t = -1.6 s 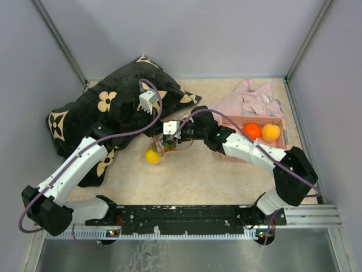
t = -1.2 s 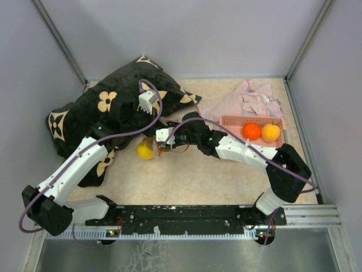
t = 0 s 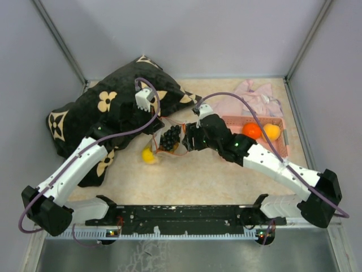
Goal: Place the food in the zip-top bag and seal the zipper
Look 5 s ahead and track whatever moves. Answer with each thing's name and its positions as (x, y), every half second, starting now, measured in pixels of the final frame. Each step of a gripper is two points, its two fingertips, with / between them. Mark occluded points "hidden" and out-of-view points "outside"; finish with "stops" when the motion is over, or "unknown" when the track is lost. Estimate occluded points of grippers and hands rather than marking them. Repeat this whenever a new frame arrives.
clear zip-top bag with orange zipper: (166, 140) (174, 136) (181, 132) (178, 134) (176, 134) stops
orange: hidden hidden (234, 150) (234, 150) (234, 150) (234, 150) (234, 150) (235, 149) (236, 147) (235, 144) (234, 142)
yellow lemon: (149, 155) (170, 154) (191, 154) (182, 158) (178, 159) (177, 159) stops
bunch of dark grapes: (170, 138) (175, 133) (179, 128) (174, 133) (172, 135) stops
bunch of tan longans with leaves: (167, 145) (176, 141) (185, 137) (181, 138) stops
robot's right gripper: (183, 142)/(193, 138) (188, 143)/(189, 143) (193, 115)/(194, 115) (196, 127)/(197, 126) (192, 122)/(203, 118) (218, 132)/(233, 130) (229, 145)/(245, 147) (228, 147)/(243, 151) (226, 146)/(241, 150) (231, 137)/(245, 144) (229, 136)/(242, 143)

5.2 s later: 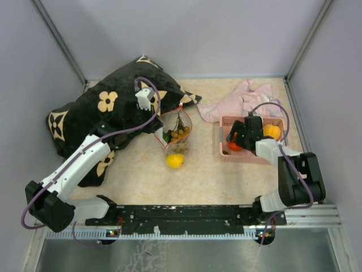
orange: (236, 143) (239, 145) (244, 129) (220, 121) (193, 117) (178, 118) (173, 124) (172, 126) stops
robot's right gripper: (228, 139)/(241, 145) (233, 142)/(244, 145) (235, 125)/(247, 128) (213, 117)/(225, 118) (182, 114)/(194, 115) (166, 114)/(178, 115) (164, 116)/(176, 117) (161, 115)/(177, 116) (175, 112)/(190, 111) (186, 119)/(197, 118) (174, 124)/(175, 124)

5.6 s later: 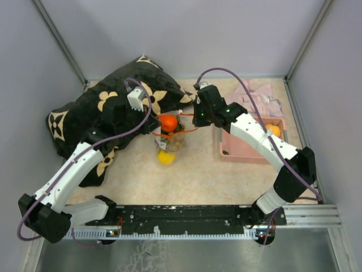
orange persimmon with green calyx: hidden hidden hidden (252, 131) (251, 132) (251, 130) (250, 125) (245, 131) (241, 126) (216, 114) (189, 112)
robot's right gripper: (193, 122)/(193, 122) (186, 123)/(190, 122) (197, 117)/(211, 114) (233, 126)/(252, 128) (244, 125)/(262, 130) (243, 129)/(261, 133) (241, 129)/(258, 132) (236, 134)/(253, 137) (231, 132)/(249, 133) (206, 119)/(225, 113) (176, 125)/(193, 113)

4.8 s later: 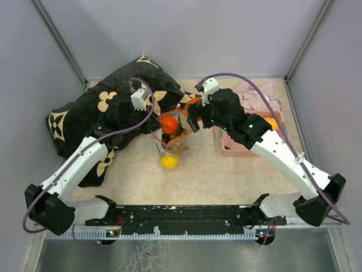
orange persimmon with green calyx: (194, 108) (183, 116) (172, 125) (171, 127) (169, 137) stops
robot's right gripper: (188, 119)/(206, 109) (169, 131)/(184, 118) (169, 137)/(182, 123) (169, 141)/(183, 126) (169, 136)/(183, 121) (168, 134)/(179, 126) (169, 140)/(174, 138) (166, 138)/(177, 134) (177, 127)/(190, 122) (220, 114)/(238, 113) (252, 119)/(273, 124)

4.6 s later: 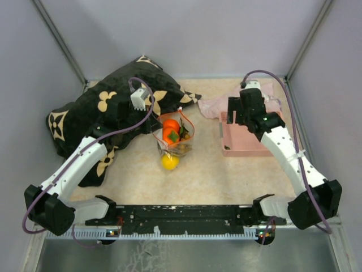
yellow-orange peach with leaf: hidden hidden hidden hidden hidden (256, 115) (230, 112) (191, 112) (182, 117) (180, 122) (179, 124)
robot's right gripper: (231, 116)/(250, 116) (257, 117)/(277, 123) (260, 120)/(278, 127) (258, 127)/(276, 131) (259, 124)/(274, 128) (254, 115)/(271, 119) (219, 114)/(236, 112) (183, 120)/(198, 111) (168, 132)/(181, 122) (172, 132)/(186, 123) (172, 133)/(187, 122)

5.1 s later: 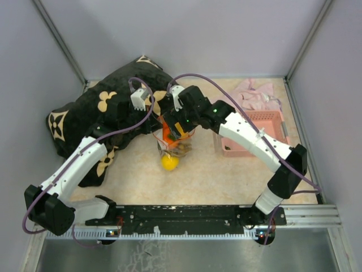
clear zip-top bag with orange zipper: (174, 138) (174, 138) (174, 138) (178, 135) (178, 134) (176, 137) (176, 137) (176, 137) (176, 139) (176, 146) (176, 149)
orange persimmon with green calyx: (171, 136) (171, 136) (171, 137) (172, 136) (171, 136) (169, 137) (168, 137) (168, 138) (166, 138) (167, 144) (167, 146)
yellow-orange peach with leaf: (179, 125) (179, 128) (179, 127) (179, 122) (180, 122) (180, 126) (180, 126) (179, 126) (180, 127) (183, 135) (184, 137)
yellow lemon: (170, 162) (170, 162) (171, 162) (178, 158) (178, 158) (173, 160) (171, 160) (170, 160) (166, 161) (161, 168) (160, 171)
bunch of tan longans with leaves: (181, 143) (181, 143) (181, 143) (186, 141) (186, 142) (183, 145) (182, 146) (181, 145) (179, 147) (177, 155) (176, 158)
robot's left gripper: (162, 125)/(162, 125) (162, 125)/(162, 125) (162, 125)/(162, 125) (163, 125)/(163, 125) (160, 123)/(161, 123) (148, 128)/(154, 128) (157, 151)/(163, 151) (163, 142)/(167, 143) (163, 131)/(163, 131) (163, 140)/(163, 140) (164, 142)/(164, 142)
robot's right gripper: (171, 133)/(187, 121) (178, 126)/(193, 115) (192, 124)/(197, 120) (190, 115)/(191, 115) (193, 126)/(194, 126) (191, 124)/(191, 124) (189, 125)/(189, 124) (188, 125)/(189, 125) (198, 121)/(200, 121) (192, 124)/(202, 116) (191, 123)/(197, 115)

